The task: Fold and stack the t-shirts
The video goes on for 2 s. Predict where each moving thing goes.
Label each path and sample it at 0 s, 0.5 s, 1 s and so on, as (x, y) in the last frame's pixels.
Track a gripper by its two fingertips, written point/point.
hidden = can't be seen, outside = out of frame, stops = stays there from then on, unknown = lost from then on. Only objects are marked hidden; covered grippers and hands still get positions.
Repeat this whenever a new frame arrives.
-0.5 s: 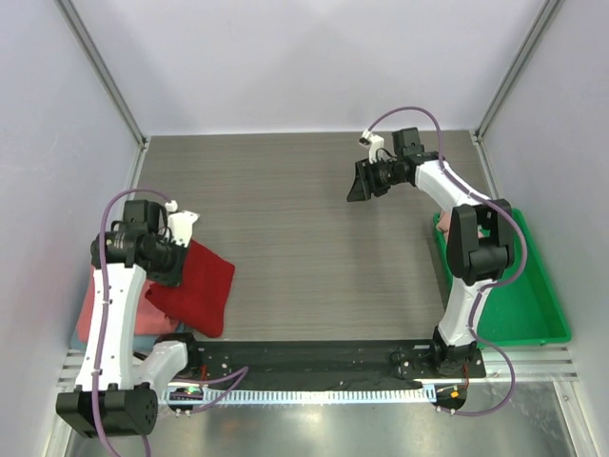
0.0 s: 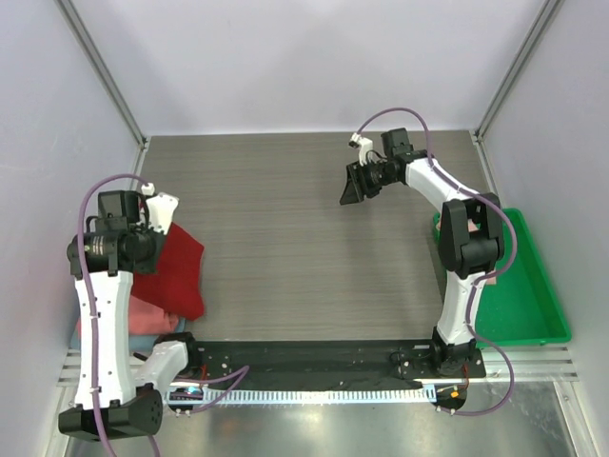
folded red t-shirt: (167, 272) (158, 274) (151, 277) stops
robot's left gripper: (148, 262)/(149, 262) (113, 276)/(114, 277) (106, 284)/(107, 284) (86, 270)/(107, 279) (153, 174)/(188, 185)
robot's right gripper: (341, 203)/(349, 198) (339, 202)/(346, 198) (338, 202)/(344, 198) (336, 204)/(343, 200) (342, 183)/(366, 175)

